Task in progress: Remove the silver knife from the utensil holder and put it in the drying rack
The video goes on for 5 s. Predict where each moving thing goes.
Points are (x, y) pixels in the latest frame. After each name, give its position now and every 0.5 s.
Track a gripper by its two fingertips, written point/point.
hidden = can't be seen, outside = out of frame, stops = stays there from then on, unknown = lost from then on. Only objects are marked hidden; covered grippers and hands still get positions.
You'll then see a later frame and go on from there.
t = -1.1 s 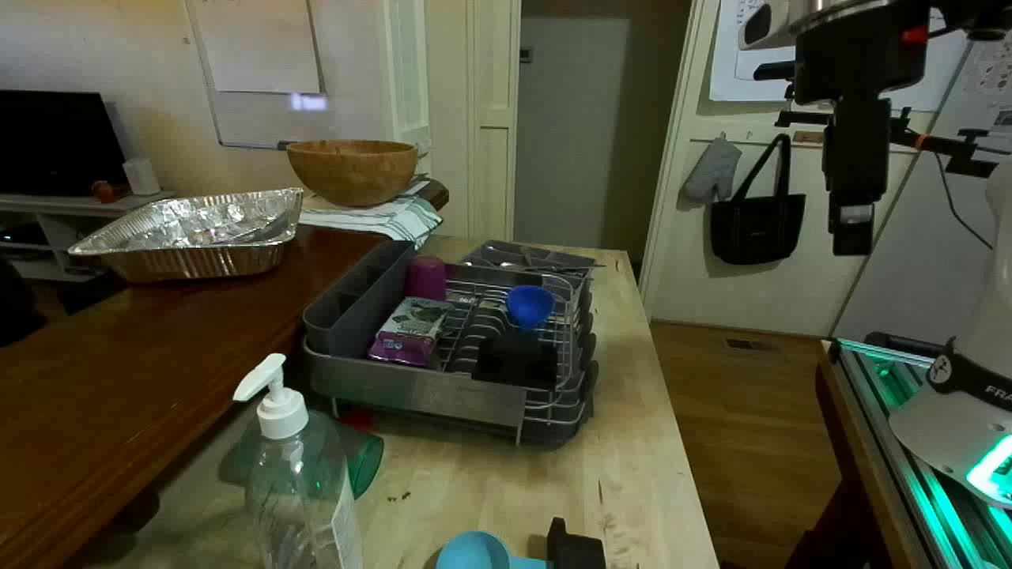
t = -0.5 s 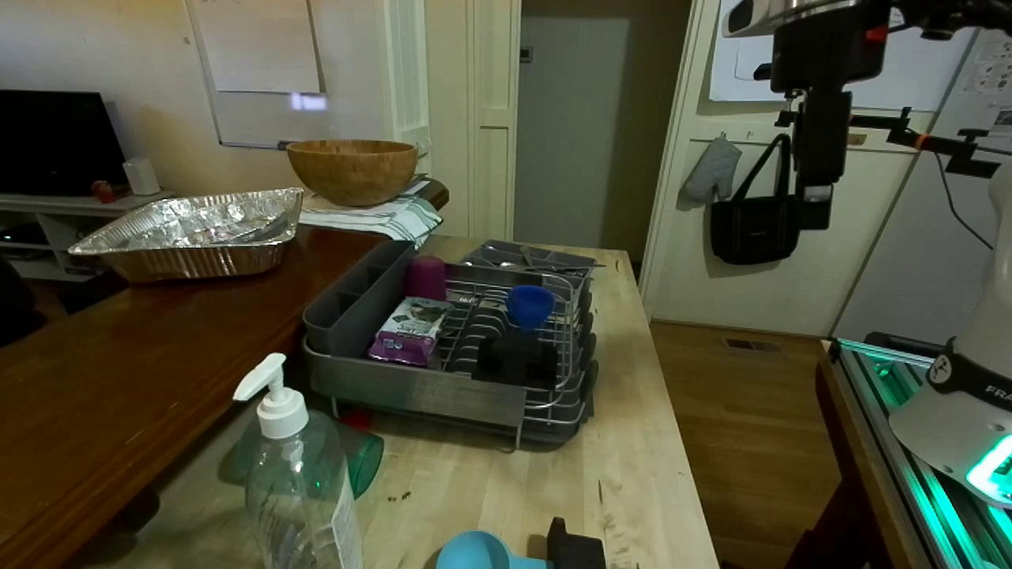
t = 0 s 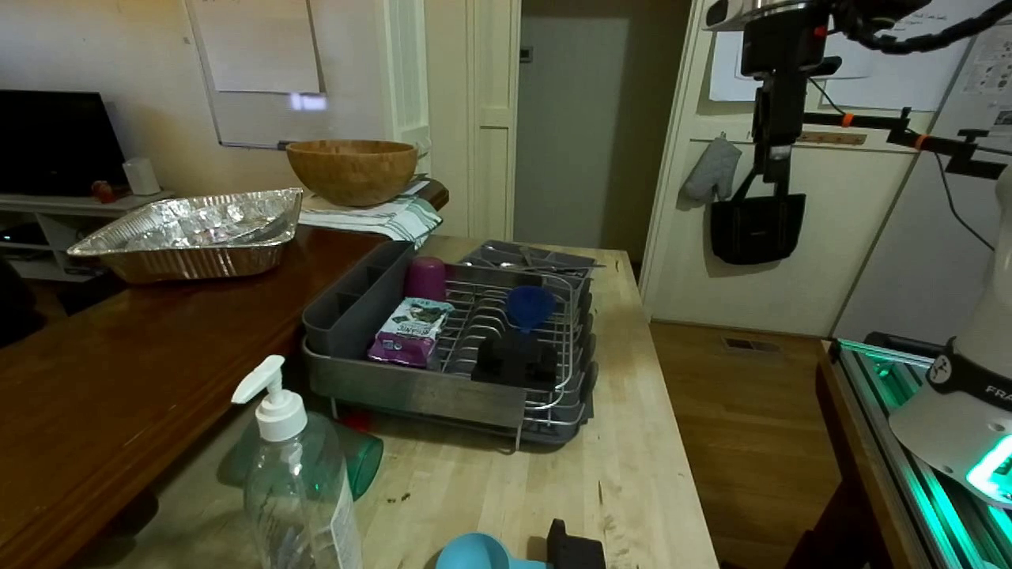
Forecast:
gripper: (762, 175)/(774, 184) (762, 176)/(774, 186) (745, 170)/(765, 176) (723, 156)/(732, 157) (701, 156)/(698, 157) (681, 159)/(684, 164) (633, 187)/(634, 196) (616, 207)/(614, 219) (603, 223)/(606, 234) (577, 241)/(589, 254) (570, 238)/(582, 253)

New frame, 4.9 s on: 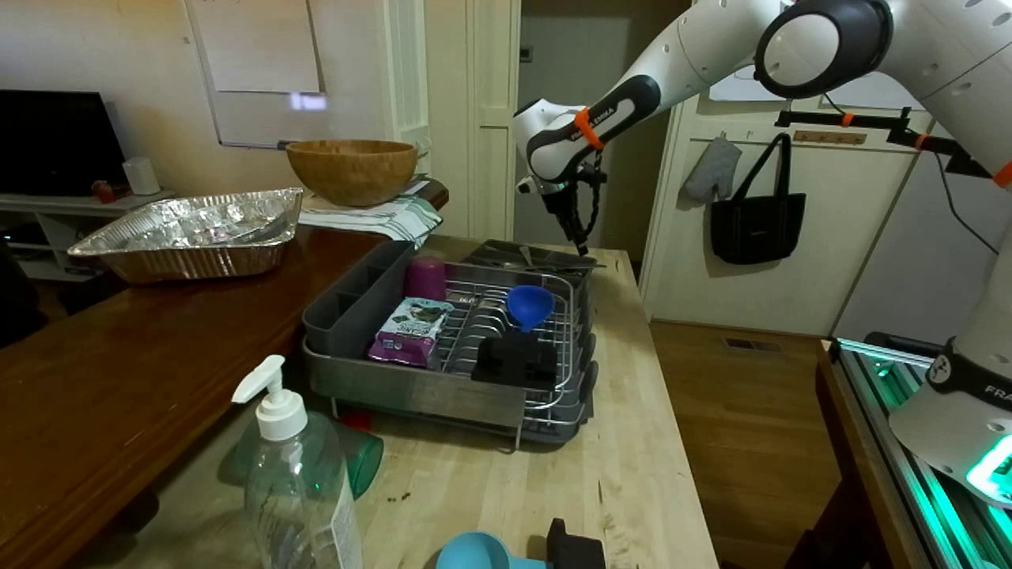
silver knife: (569, 266) (569, 266) (569, 266) (569, 265) (567, 264) (565, 263) (560, 261) (541, 247) (526, 243) (512, 239) (496, 238)
gripper: (572, 239)/(584, 253) (551, 241)/(564, 257) (537, 247)/(552, 265) (536, 256)/(551, 270) (540, 261)/(551, 271) (546, 265)/(554, 273) (554, 265)/(558, 268) (545, 246)/(549, 250) (520, 231)/(525, 236) (513, 224)/(519, 229) (501, 228)/(507, 232)

